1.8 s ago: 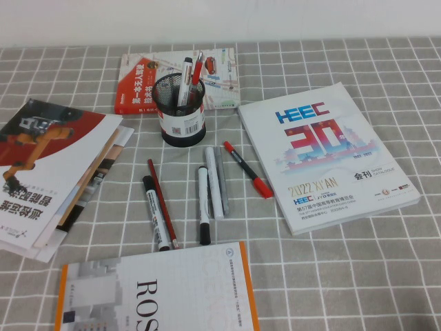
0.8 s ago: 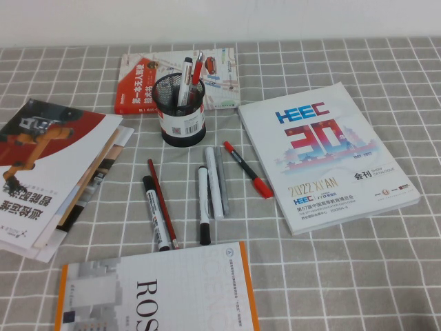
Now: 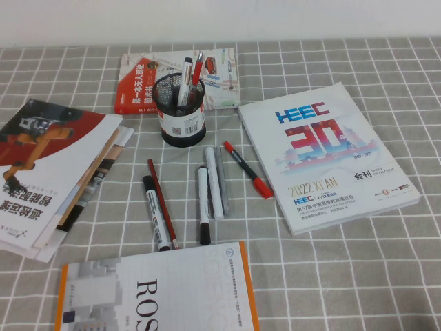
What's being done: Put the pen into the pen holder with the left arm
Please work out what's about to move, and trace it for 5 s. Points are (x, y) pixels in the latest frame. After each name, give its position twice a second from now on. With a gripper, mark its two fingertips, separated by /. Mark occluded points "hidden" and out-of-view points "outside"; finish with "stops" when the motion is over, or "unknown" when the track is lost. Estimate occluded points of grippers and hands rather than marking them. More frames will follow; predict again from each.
white marker with black cap: (156, 213) (156, 213) (156, 213) (156, 213) (156, 213) (156, 213) (149, 205) (141, 196) (144, 146) (166, 70) (178, 53)
dark red pencil: (163, 203) (163, 203) (163, 203) (163, 203) (163, 203) (163, 203) (174, 202) (185, 201) (192, 201) stops
robot's left gripper: outside outside (42, 231)/(42, 231) (152, 218)/(152, 218) (167, 211)/(173, 213) (145, 213)/(167, 214) (138, 222)/(160, 224) (142, 219)/(149, 219) (137, 151)/(144, 152) (173, 54)/(181, 55) (173, 55)/(180, 56)

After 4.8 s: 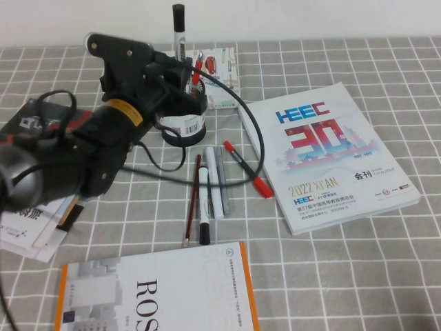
white marker with black cap: (181, 57) (172, 47) (169, 54) (175, 66) (180, 88) stops
robot's left gripper: (179, 64)/(186, 65) (172, 43)/(178, 44) (167, 53)/(173, 53) (174, 65)/(180, 66) (169, 68)/(184, 71) (138, 8)/(139, 9) (46, 39)/(46, 39) outside outside (5, 268)/(5, 268) outside

